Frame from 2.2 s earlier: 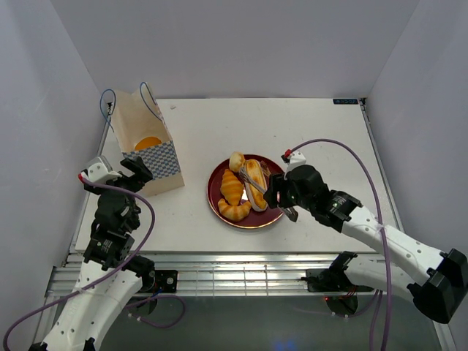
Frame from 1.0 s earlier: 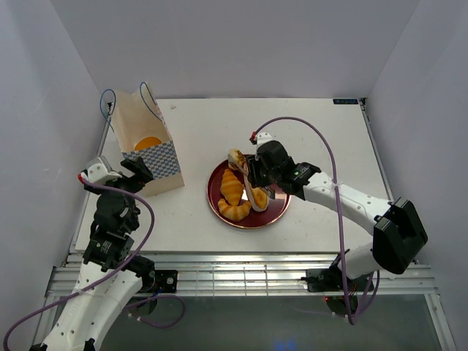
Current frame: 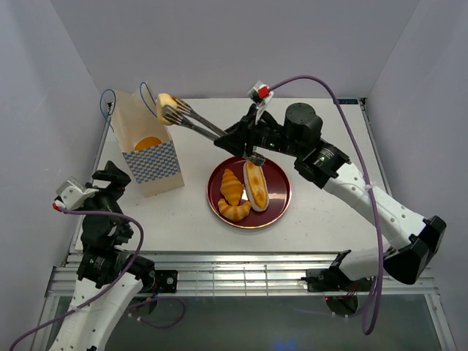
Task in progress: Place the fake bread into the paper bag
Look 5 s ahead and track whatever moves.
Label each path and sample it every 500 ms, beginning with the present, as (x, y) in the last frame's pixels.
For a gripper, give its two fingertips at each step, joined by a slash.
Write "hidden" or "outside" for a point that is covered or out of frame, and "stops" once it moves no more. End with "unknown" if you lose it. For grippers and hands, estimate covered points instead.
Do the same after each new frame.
small round bun: (167, 109) (141, 114) (143, 141) (144, 150) stops
curved croissant: (234, 211) (234, 211) (234, 211) (234, 211) (234, 211) (234, 211) (234, 211) (234, 211) (233, 211) (231, 204) (223, 190)
metal tongs: (211, 132) (187, 130) (176, 127) (186, 130) (226, 165) (266, 204) (268, 217) (267, 219) (266, 222) (265, 218) (260, 206)
robot's left gripper: (87, 181)/(108, 161) (94, 178)/(116, 159) (95, 178)/(117, 159) (98, 176)/(120, 158) (100, 175)/(123, 158) (102, 174)/(125, 158) stops
robot's right gripper: (214, 141)/(219, 134) (191, 139)/(195, 131) (178, 136)/(186, 127) (182, 136)/(190, 128) (243, 176)/(253, 166) (266, 216)/(277, 206) (266, 225)/(276, 215) (265, 226)/(273, 217) (265, 227)/(269, 222) (264, 222)/(268, 219) (260, 210)/(263, 207)

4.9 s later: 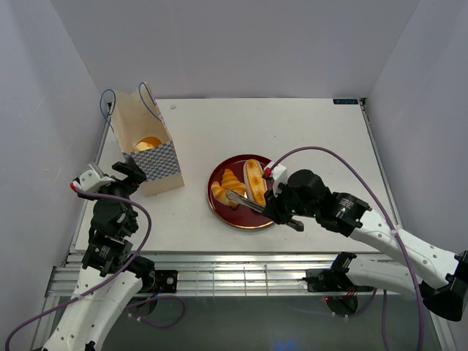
curved croissant: (227, 195) (195, 160) (160, 123) (138, 121) (147, 132) (151, 137) stops
metal tongs: (263, 210) (240, 180) (207, 146) (178, 134) (182, 131) (231, 143) (284, 166) (313, 176) (312, 180) (310, 181) (306, 181)
robot's left gripper: (106, 173)/(129, 158) (98, 178)/(119, 160) (98, 178)/(120, 160) (102, 176)/(124, 159) (105, 174)/(128, 159) (106, 174)/(129, 159) (108, 173)/(132, 158) (112, 172)/(136, 158) stops
robot's right gripper: (262, 212)/(265, 209) (242, 185)/(244, 182) (205, 147)/(207, 143) (177, 141)/(182, 136) (174, 137)/(181, 130) (231, 151)/(241, 144) (286, 173)/(298, 171) (313, 179)/(325, 181) (308, 181)/(320, 183) (306, 181)/(319, 183) (299, 183)/(315, 184)

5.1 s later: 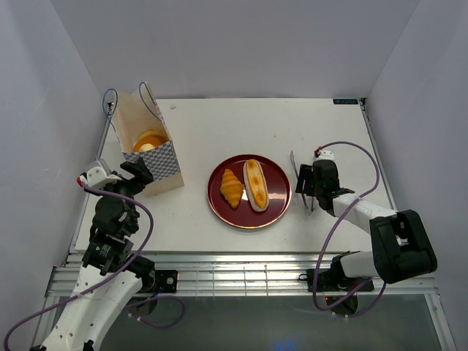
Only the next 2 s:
robot's right gripper: (299, 183)/(315, 185) (297, 181)/(316, 183) (297, 162)/(319, 162) (286, 160)/(307, 157) (298, 156)/(322, 156)

